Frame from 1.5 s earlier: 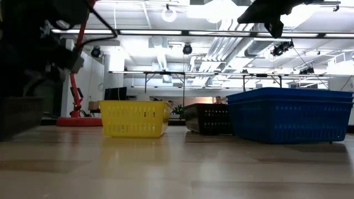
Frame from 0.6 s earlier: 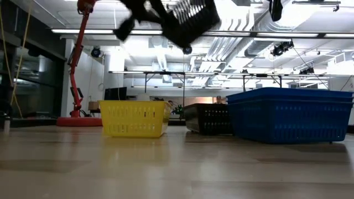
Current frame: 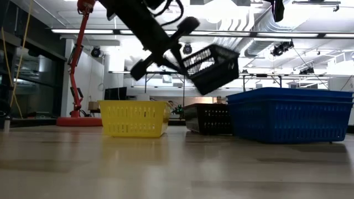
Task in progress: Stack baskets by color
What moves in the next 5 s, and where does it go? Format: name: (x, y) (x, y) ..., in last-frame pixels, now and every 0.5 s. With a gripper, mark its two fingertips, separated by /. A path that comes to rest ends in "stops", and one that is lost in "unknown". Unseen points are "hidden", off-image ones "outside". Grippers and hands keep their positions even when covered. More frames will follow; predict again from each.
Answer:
black plastic basket: (211, 69) (212, 74) (213, 79) (213, 84) (209, 96) (207, 109) (207, 114) stops
robot's left gripper: (188, 65)/(188, 65) (183, 71)/(183, 71) (185, 69)/(185, 69) (186, 83)/(186, 83) (185, 83)/(187, 81) (181, 77)/(192, 68) (172, 10)/outside outside outside outside (136, 35)/(138, 31)
robot's right gripper: outside outside outside (242, 0)/(242, 0) (243, 2)/(243, 2) (243, 3)/(243, 3) (236, 6)/(236, 6) outside outside stops

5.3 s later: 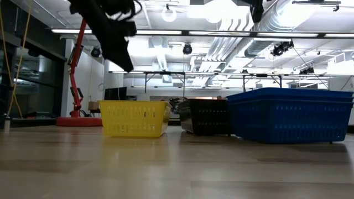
yellow plastic basket: hidden hidden hidden hidden hidden (129, 80) (136, 62) (150, 28) (144, 9) (132, 22) (133, 51)
robot's left gripper: (133, 63)/(135, 61) (127, 86)/(126, 88) (126, 93)/(124, 97) (121, 109)/(118, 113) (121, 111)/(120, 112) (129, 88)/(129, 88) (140, 58)/(140, 58) (154, 14)/(154, 14) outside outside (142, 52)/(142, 52)
robot's right gripper: outside outside outside outside outside outside outside outside outside (224, 6)/(224, 6) (226, 13)/(226, 13)

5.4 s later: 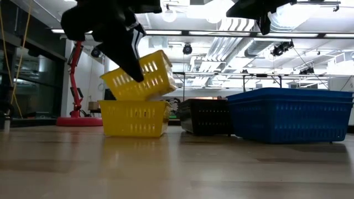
yellow plastic basket: (139, 77) (134, 85) (133, 85) (134, 88) (134, 91) (134, 93) (133, 97) (131, 113) stops
robot's left gripper: (144, 68)/(144, 68) (136, 75)/(136, 75) (136, 76)/(136, 76) (142, 74)/(138, 76) (140, 52)/(135, 50) (156, 13)/(156, 12) (171, 47)/(171, 47) (169, 78)/(169, 78) (146, 10)/(146, 10) (9, 38)/outside outside
robot's right gripper: (226, 15)/(226, 15) (227, 16)/(227, 16) (227, 17)/(227, 17) (227, 17)/(227, 17) (228, 19)/(228, 19) (227, 22)/(227, 22) (225, 26)/(225, 26) stops

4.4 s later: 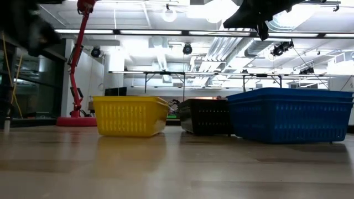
yellow plastic basket: (131, 118) (131, 118) (131, 118) (131, 118) (131, 118) (131, 118) (130, 118) (121, 118) (116, 118) (119, 118) (119, 118)
yellow plastic basket: (131, 113) (131, 113) (131, 113) (131, 113) (131, 113) (131, 113) (130, 113) (121, 113) (116, 112) (119, 112) (119, 112)
yellow plastic basket: hidden hidden hidden hidden hidden (122, 73) (124, 81) (121, 94) (118, 102) stops
robot's left gripper: (41, 37)/(34, 31) outside outside outside (77, 16)/(77, 16) (138, 47)/(138, 47) (140, 68)/(140, 68) (143, 77)/(143, 77) (142, 87)/(142, 87) (150, 84)/(145, 85) (164, 48)/(161, 45)

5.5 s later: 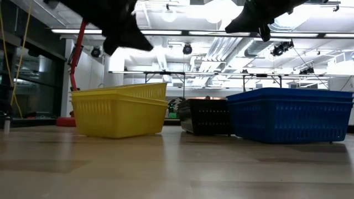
black plastic basket: (207, 114) (207, 114) (207, 114) (207, 114) (207, 114) (207, 114) (207, 114) (207, 114) (194, 114) (189, 114) (189, 114)
black plastic basket: (207, 119) (207, 119) (207, 119) (207, 119) (207, 119) (207, 119) (207, 119) (207, 119) (194, 119) (189, 119) (189, 119)
yellow plastic basket: (120, 103) (120, 106) (119, 107) (119, 107) (121, 108) (120, 108) (119, 109) stops
robot's left gripper: (155, 40)/(155, 40) (159, 72)/(159, 72) (162, 60)/(162, 60) (137, 79)/(137, 79) (143, 94)/(143, 94) (123, 98)/(123, 98) (146, 63)/(146, 63) (169, 16)/(169, 16) (166, 9)/(166, 9) outside outside
robot's right gripper: (226, 31)/(226, 31) (226, 32)/(226, 32) (226, 32)/(226, 32) (226, 32)/(226, 32) (226, 32)/(226, 32) (226, 32)/(226, 32) (251, 61)/(251, 61) (244, 113)/(244, 113) (221, 106)/(221, 106) (231, 63)/(231, 63) (233, 14)/(233, 14)

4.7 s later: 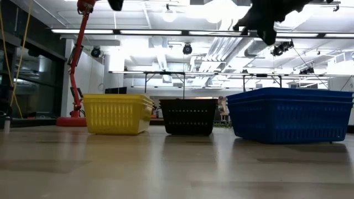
robot's left gripper: outside outside outside (80, 10)/(80, 10) (87, 28)/(87, 28) (88, 31)/(88, 31) stops
robot's right gripper: (234, 33)/(234, 33) (231, 15)/(231, 15) (229, 10)/(229, 10) (229, 9)/(229, 9) (230, 8)/(230, 8) (270, 3)/(270, 3) outside (286, 28)/(286, 28) (281, 47)/(281, 47) stops

